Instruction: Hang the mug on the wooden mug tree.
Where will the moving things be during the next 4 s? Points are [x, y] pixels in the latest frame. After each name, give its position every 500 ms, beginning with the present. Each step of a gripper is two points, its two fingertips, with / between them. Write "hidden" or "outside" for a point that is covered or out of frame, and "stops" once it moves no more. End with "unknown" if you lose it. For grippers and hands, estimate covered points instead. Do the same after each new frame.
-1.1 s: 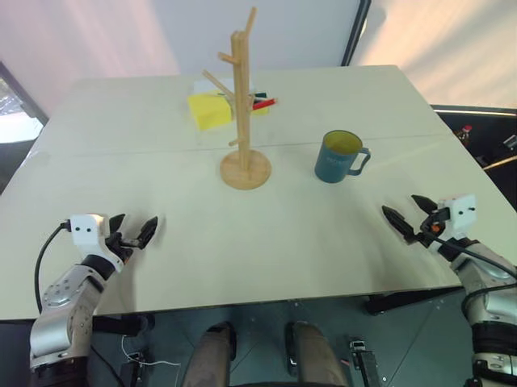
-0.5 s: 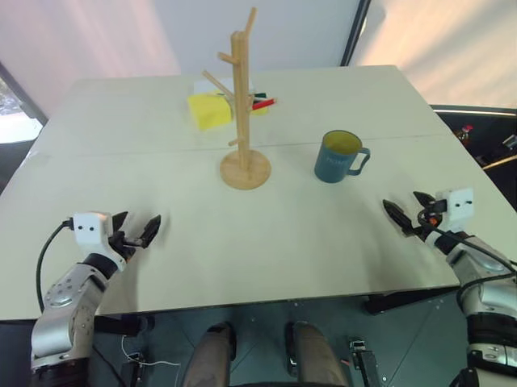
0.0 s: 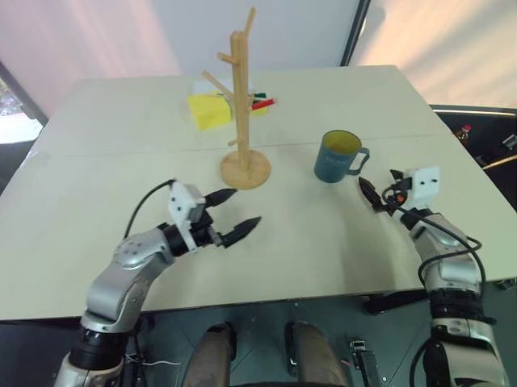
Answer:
teal mug with yellow-green interior: [340, 156] [340, 156] [340, 157] [329, 159] [301, 156] [270, 131] [257, 125] [251, 131] [263, 130]
left gripper: [238, 189]/[262, 217] [266, 185]/[288, 219] [267, 182]/[290, 215] [244, 173]/[269, 203] [194, 159]/[222, 184] [182, 150]/[211, 176] [185, 148]/[213, 174] [183, 145]/[213, 172] [172, 143]/[204, 166]
right gripper: [359, 177]/[390, 169] [355, 170]/[386, 164] [353, 166]/[375, 161] [344, 156]/[352, 151] [318, 135]/[323, 131] [285, 106]/[290, 102] [270, 100]/[275, 96] [263, 104]/[270, 95] [294, 97]/[313, 68]

